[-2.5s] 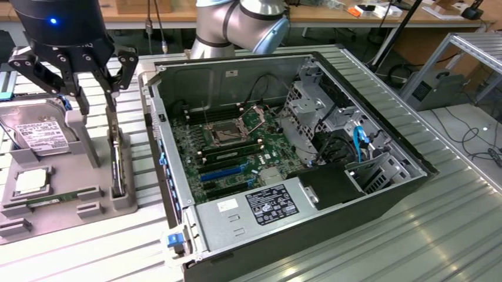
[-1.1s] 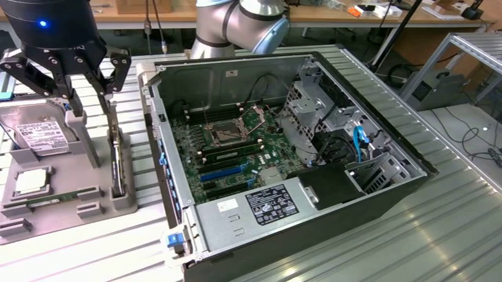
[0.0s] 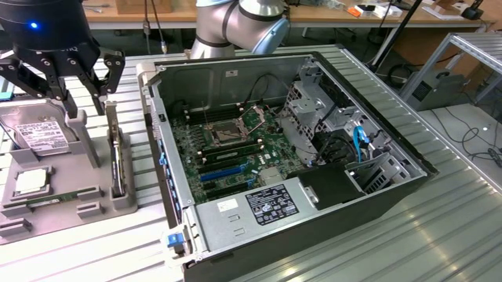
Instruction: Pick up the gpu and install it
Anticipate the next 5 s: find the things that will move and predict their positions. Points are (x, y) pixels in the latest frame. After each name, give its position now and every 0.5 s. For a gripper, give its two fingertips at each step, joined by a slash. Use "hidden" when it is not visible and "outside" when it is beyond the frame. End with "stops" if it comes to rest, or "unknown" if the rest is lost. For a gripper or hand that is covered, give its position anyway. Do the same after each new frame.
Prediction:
gripper: (100, 110)/(75, 113) (97, 111)/(72, 114) (96, 112)/(71, 114) (94, 112)/(69, 115) (93, 113)/(67, 115) (91, 113)/(66, 116) (90, 114)/(64, 117) (90, 115)/(64, 118) (94, 116)/(69, 119) (99, 117)/(74, 119) (103, 118)/(79, 120)

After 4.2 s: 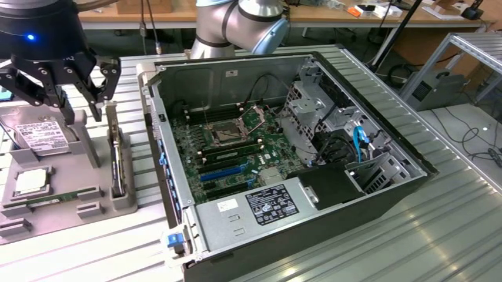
gripper: (96, 116)/(71, 119) (100, 117)/(76, 120) (104, 118)/(80, 121) (108, 119)/(85, 122) (113, 119)/(90, 122) (118, 120)/(95, 123) (120, 123)/(97, 126) (120, 125)/(98, 128) (121, 127)/(99, 130) stops

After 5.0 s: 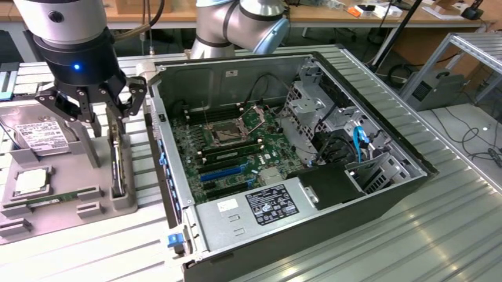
gripper: (121, 129)/(99, 132) (121, 130)/(100, 133) (122, 131)/(100, 134) (122, 133)/(101, 135) (122, 134)/(101, 136) (123, 135)/(101, 137) (123, 136)/(102, 138) stops

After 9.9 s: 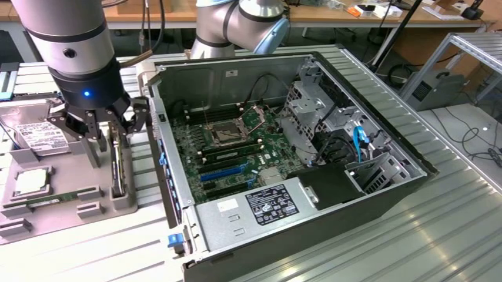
gripper: (125, 144)/(105, 146) (124, 146)/(104, 148) (124, 147)/(104, 150) (124, 149)/(104, 151) (125, 150)/(105, 153) (125, 152)/(106, 155) (126, 155)/(107, 158) (127, 156)/(107, 159) (126, 156)/(107, 159) (126, 156)/(107, 159) (122, 157)/(112, 159)

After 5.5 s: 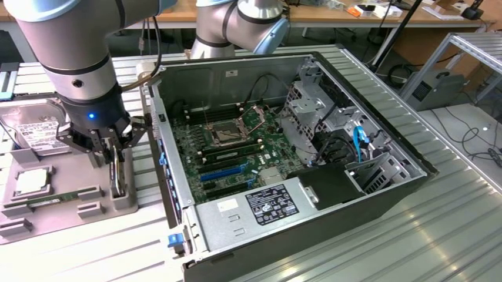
graphics card: (115, 157) (115, 157) (114, 157) (114, 156) (113, 155) (112, 153) (111, 151) (111, 149) (110, 148) stops
gripper: (122, 157)/(112, 159) (122, 157)/(112, 159) (122, 157)/(112, 159) (121, 156)/(111, 157) (120, 153)/(110, 155) (120, 150)/(109, 152) (119, 149)/(109, 151) (119, 147)/(108, 148) (118, 145)/(107, 146) (117, 142)/(106, 144) (116, 140)/(106, 142)

